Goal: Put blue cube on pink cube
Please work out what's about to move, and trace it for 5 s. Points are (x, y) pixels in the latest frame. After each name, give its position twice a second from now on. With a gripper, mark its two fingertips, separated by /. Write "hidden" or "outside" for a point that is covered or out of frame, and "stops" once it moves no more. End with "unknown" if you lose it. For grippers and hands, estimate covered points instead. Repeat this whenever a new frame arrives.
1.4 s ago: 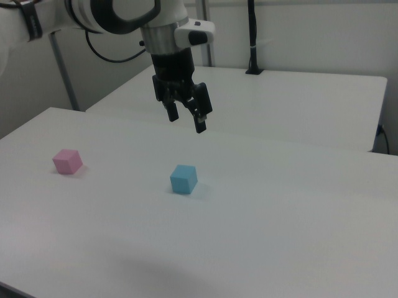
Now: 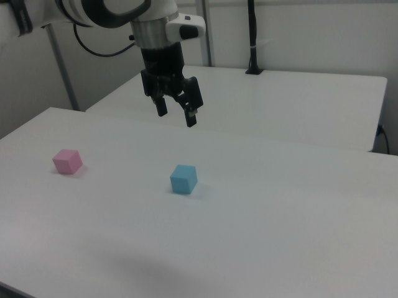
blue cube: (184, 179) (184, 179) (184, 179) (184, 179) (184, 179) (184, 179) (184, 179) (184, 179) (178, 176) (138, 154) (99, 133)
gripper: (192, 125)/(165, 116) (188, 124)/(158, 118) (190, 131)/(161, 128) (201, 156)/(174, 151) (192, 159)/(167, 153) (185, 166)/(162, 159) (192, 172)/(168, 167) (197, 180)/(175, 175) (190, 177)/(176, 174) (161, 150)/(146, 147) (108, 134)/(94, 131)

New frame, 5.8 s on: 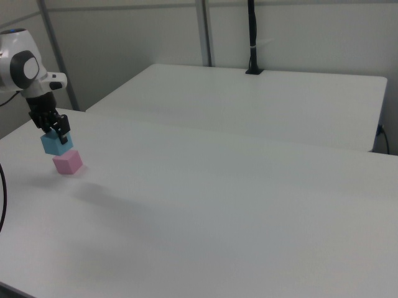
gripper: (66, 143)/(54, 140) (64, 138)/(53, 135) (67, 141)/(56, 137) (67, 143)/(55, 140) (65, 145)/(53, 143) (67, 147)/(55, 144) (69, 147)/(55, 144) (72, 143)/(53, 139) (76, 128)/(58, 123) (96, 115)/(78, 110) (103, 108)/(82, 101)

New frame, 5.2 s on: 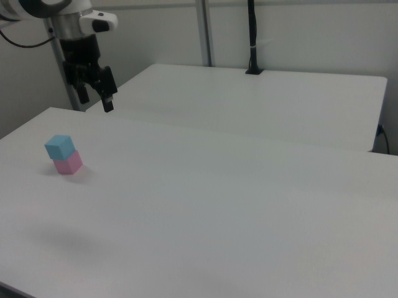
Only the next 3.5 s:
gripper: (110, 112)/(88, 104) (138, 116)/(113, 108) (145, 115)/(121, 107) (151, 116)/(126, 108) (142, 113)/(116, 107) stops

